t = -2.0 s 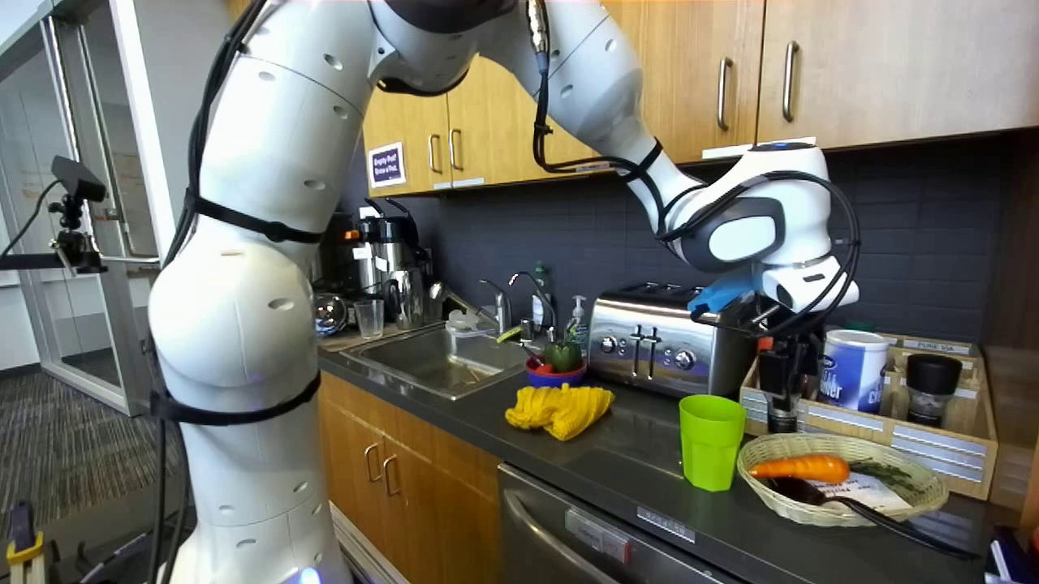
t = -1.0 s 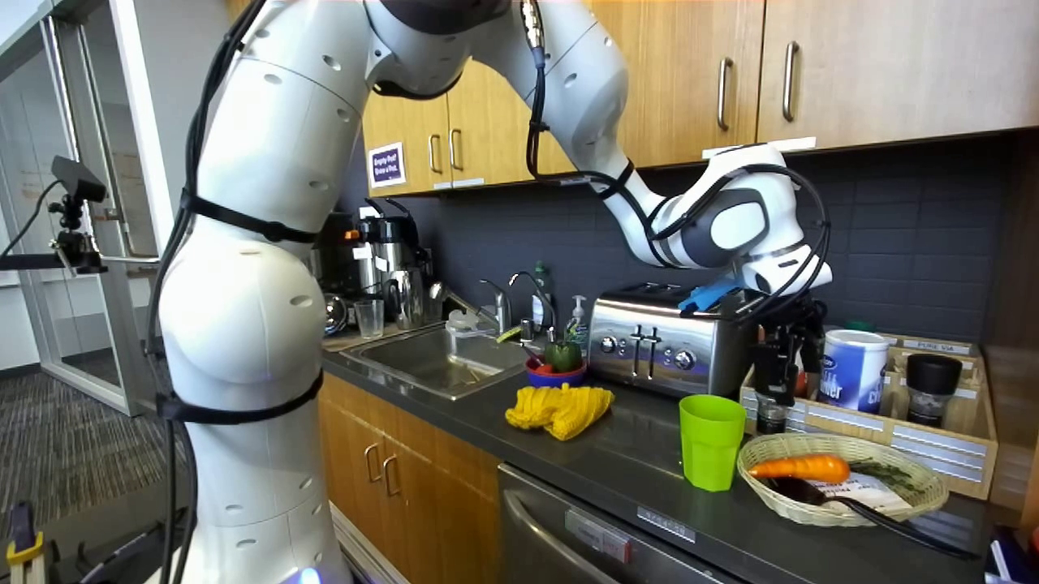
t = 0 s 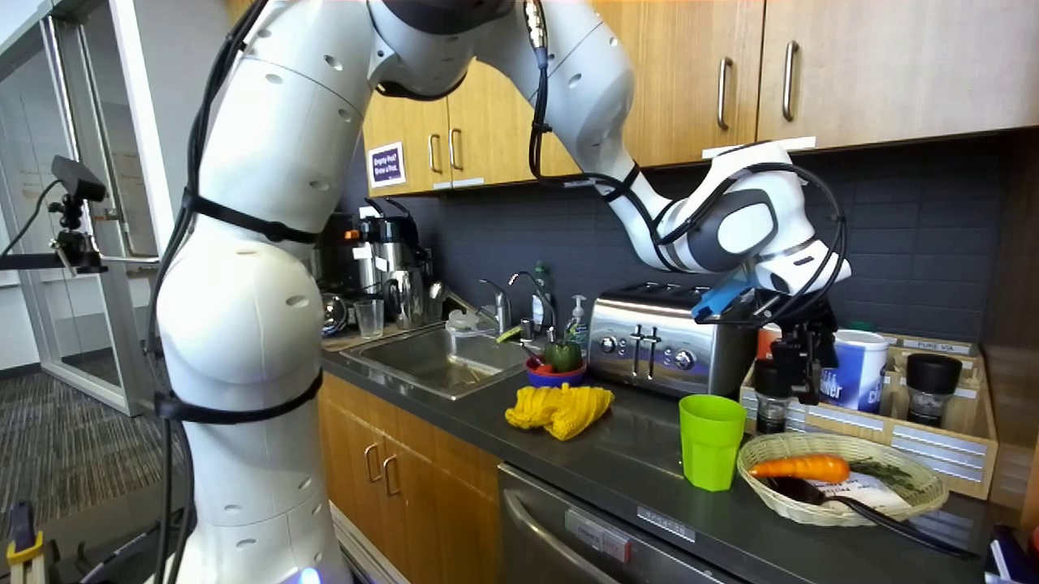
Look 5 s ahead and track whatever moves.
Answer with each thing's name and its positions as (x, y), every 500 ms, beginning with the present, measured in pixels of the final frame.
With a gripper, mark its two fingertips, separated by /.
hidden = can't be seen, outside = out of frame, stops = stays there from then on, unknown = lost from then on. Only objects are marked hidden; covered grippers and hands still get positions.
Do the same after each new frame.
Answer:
gripper: (811, 401)/(829, 367) (836, 384)/(843, 346) (846, 380)/(840, 338) (827, 373)/(814, 332) (858, 354)/(821, 318) (848, 349)/(798, 316) (845, 370)/(788, 333) (815, 369)/(758, 331) (802, 369)/(744, 332) (803, 370)/(745, 333) (792, 368)/(730, 336)

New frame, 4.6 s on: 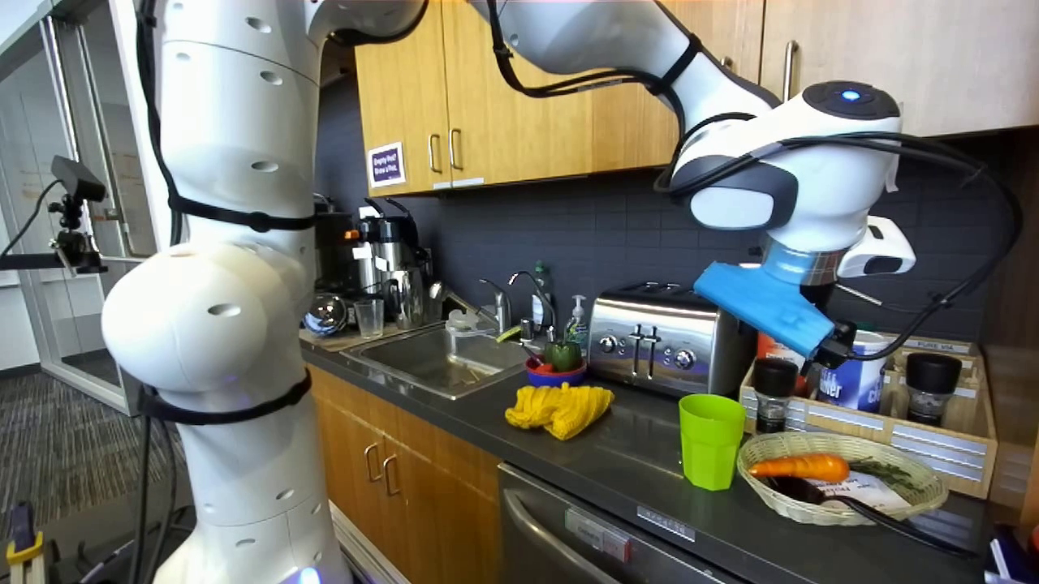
gripper: (804, 371)/(745, 334) (785, 367)/(723, 337) (745, 364)/(685, 341) (732, 355)/(672, 337) (720, 350)/(661, 334) (695, 351)/(640, 336) (661, 361)/(611, 349) (634, 376)/(587, 370) (620, 382)/(575, 382) (610, 371)/(567, 376) (610, 370)/(567, 374)

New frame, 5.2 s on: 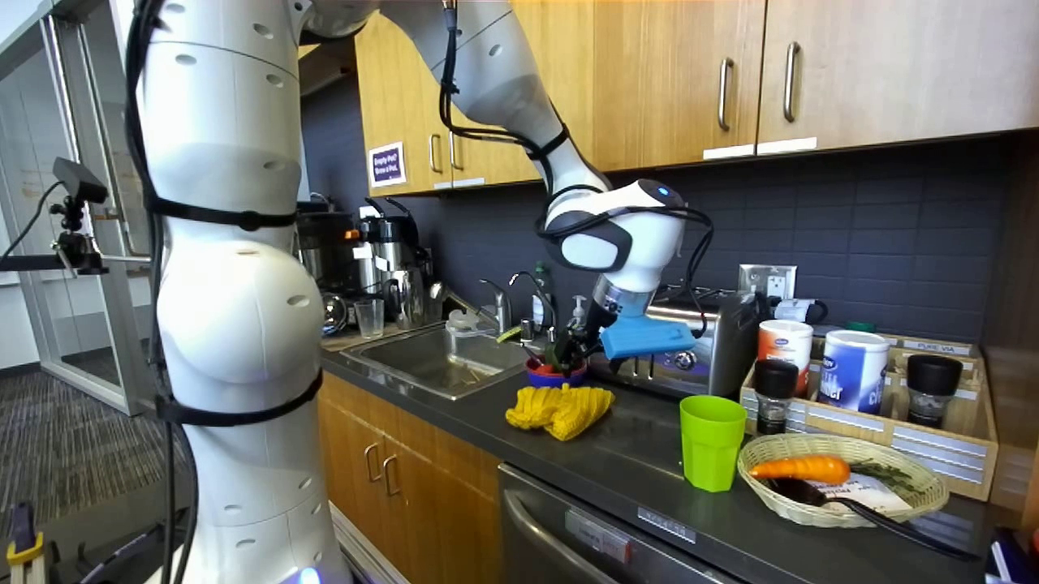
gripper: (609, 370)/(567, 375) (595, 366)/(555, 371) (567, 357)/(532, 365) (555, 352)/(521, 361) (547, 349)/(515, 359) (544, 344)/(514, 356) (537, 339)/(510, 353) (533, 339)/(507, 353) stops

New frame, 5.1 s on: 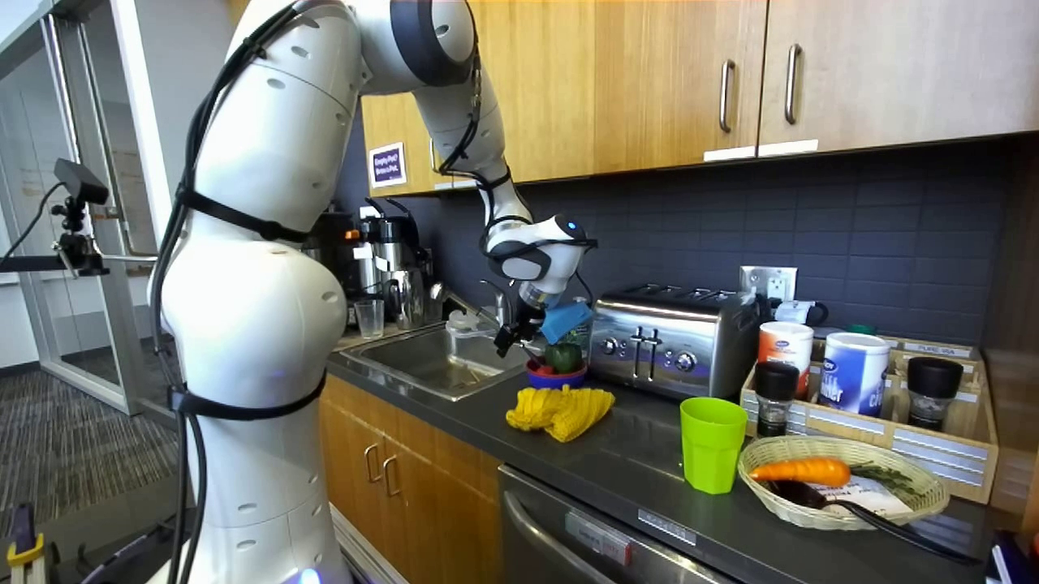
gripper: (524, 337)/(501, 353) (524, 339)/(501, 354) (527, 339)/(503, 354) (530, 333)/(507, 349) (528, 333)/(506, 349) (526, 335)/(505, 351) (527, 336)/(506, 352) (522, 343)/(511, 351) (519, 345)/(516, 348) (522, 341)/(519, 343) (530, 331)/(527, 334)

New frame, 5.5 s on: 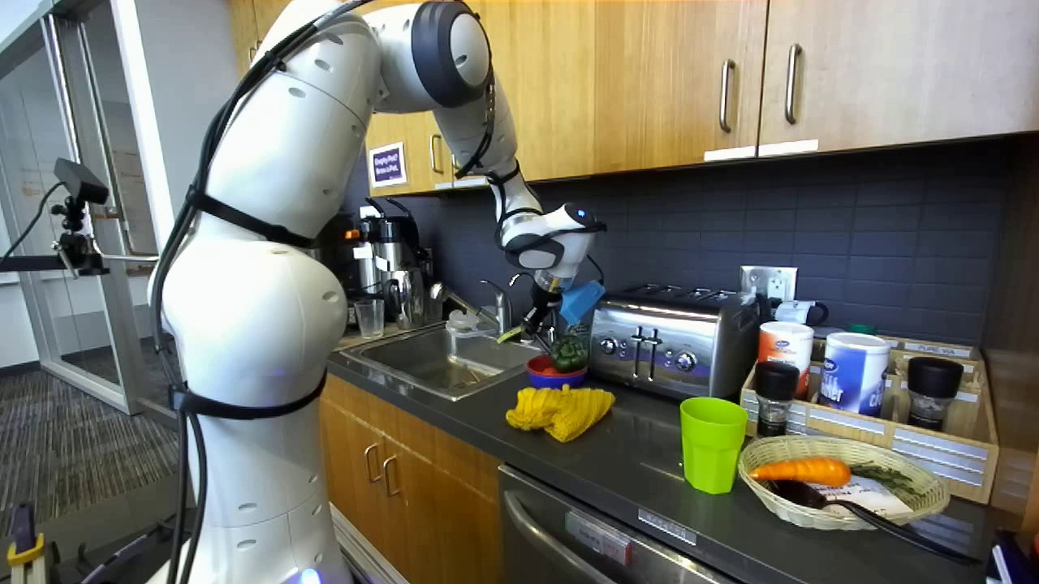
metal spoon: (544, 346) (543, 344) (534, 340) (533, 334) (542, 324) (551, 315) (565, 307) (586, 301) (580, 297) (571, 300) (561, 304)
gripper: (531, 328)/(529, 331) (530, 323)/(528, 326) (515, 320)/(512, 323) (518, 311)/(516, 313) (532, 299)/(530, 301) (539, 294)/(536, 297) (557, 285)/(554, 288) (578, 276)/(575, 279) (572, 271)/(568, 274) (564, 275)/(560, 277) (554, 280)/(551, 282)

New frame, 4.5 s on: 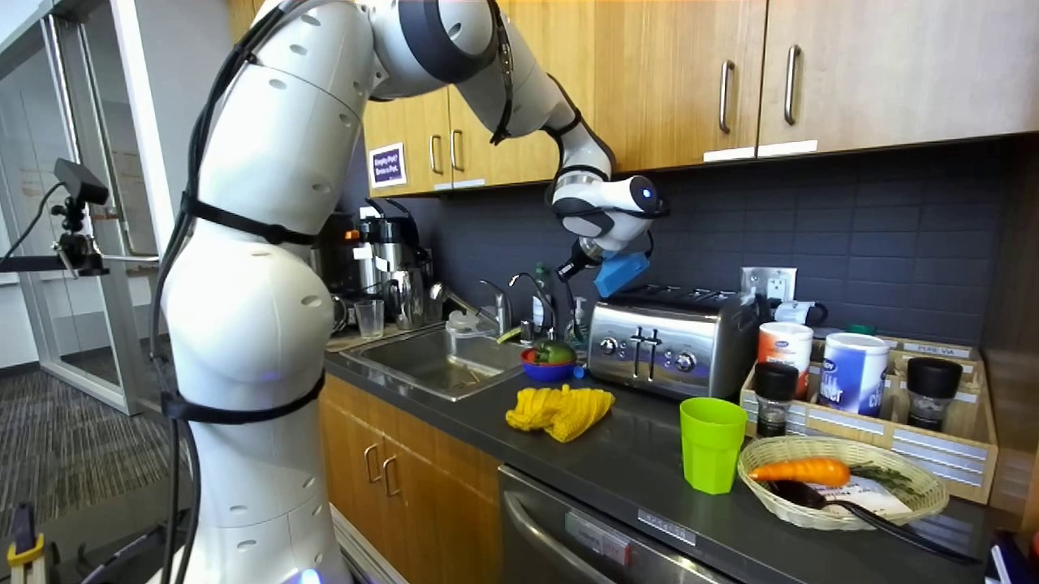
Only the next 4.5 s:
metal spoon: (571, 300) (562, 303) (560, 305) (577, 300) (598, 303) (623, 319) (647, 335) (667, 340) (680, 333) (694, 325)
gripper: (564, 274)/(561, 277) (555, 280)/(551, 282) (553, 281)/(549, 283) (563, 261)/(559, 264) (586, 263)/(582, 267) (609, 279)/(604, 283) (634, 295)/(628, 298) (655, 295)/(649, 299) (671, 282)/(664, 286) (682, 273)/(675, 277)

